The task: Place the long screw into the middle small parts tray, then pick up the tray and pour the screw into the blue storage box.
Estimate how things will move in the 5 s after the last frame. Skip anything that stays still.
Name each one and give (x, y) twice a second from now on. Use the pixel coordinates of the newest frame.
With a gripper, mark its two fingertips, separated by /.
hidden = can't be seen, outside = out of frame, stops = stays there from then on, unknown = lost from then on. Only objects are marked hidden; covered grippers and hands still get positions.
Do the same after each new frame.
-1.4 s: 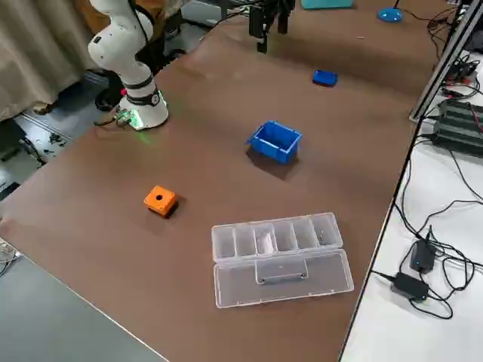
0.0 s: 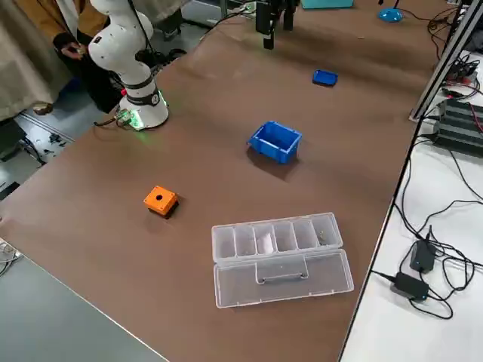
long screw: (361, 38) (361, 38) (361, 38) (361, 38) (361, 38) (361, 37) (362, 36) (353, 42) (342, 51) (331, 59) (327, 64)
left gripper: (269, 48)/(288, 29) (270, 49)/(289, 30) (270, 51)/(290, 30) (271, 52)/(290, 31) (270, 53)/(288, 32) (271, 54)/(288, 33) (272, 56)/(288, 34) (273, 55)/(288, 34) (274, 54)/(289, 33) (275, 52)/(290, 32) (286, 59)/(297, 41)
right gripper: (379, 5)/(382, 3) (372, 18)/(375, 16) (365, 32)/(368, 29) (361, 40)/(363, 36) (360, 39)/(362, 37) (361, 38)/(363, 36) (361, 37)/(364, 35) (352, 43)/(355, 41) (341, 52)/(343, 50) (330, 60)/(332, 58) (326, 65)/(328, 62)

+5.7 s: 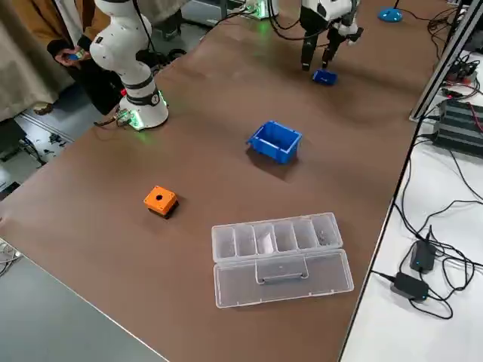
left gripper: (306, 70)/(309, 58) (317, 72)/(320, 62) (326, 74)/(329, 65) (324, 77)/(327, 68) (322, 79)/(325, 70) (321, 81)/(323, 73) stops

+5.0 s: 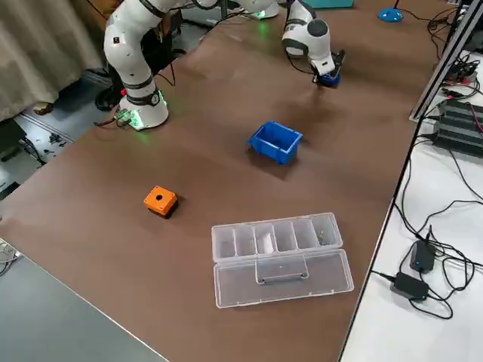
small blue parts tray: (328, 78) (334, 79) (325, 88) (316, 97) (305, 106) (291, 117) (277, 128) (273, 130) (276, 128) (281, 122) (290, 104)
left gripper: (323, 78)/(325, 75) (329, 80)/(331, 76) (321, 88)/(322, 85) (312, 97)/(314, 93) (302, 106)/(304, 102) (289, 117)/(292, 112) (277, 127)/(279, 123) (273, 129)/(276, 125) (276, 126)/(278, 122) (280, 120)/(282, 115) (287, 101)/(289, 97)

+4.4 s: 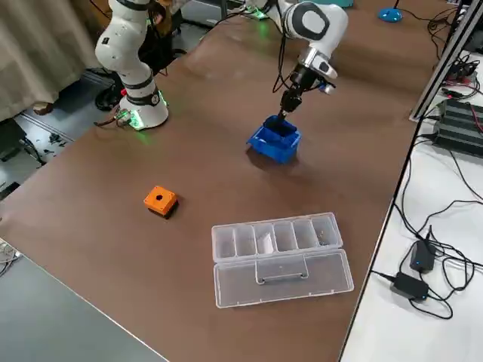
small blue parts tray: (279, 126) (288, 107) (297, 89) (324, 62) (331, 61) (332, 65) (326, 68) (325, 73) stops
left gripper: (278, 124)/(281, 119) (286, 104)/(288, 100) (293, 85)/(295, 81) (317, 60)/(319, 56) (324, 60)/(326, 56) (325, 65)/(327, 61) (321, 68)/(323, 64) (320, 74)/(322, 70) (321, 76)/(323, 70) (320, 75)/(322, 67) (318, 73)/(321, 64)

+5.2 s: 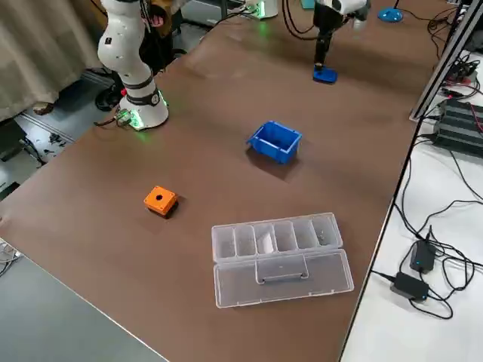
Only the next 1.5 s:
left gripper: (318, 72)/(320, 63) (282, 65)/(294, 49) (261, 61)/(278, 41) (262, 62)/(279, 43)

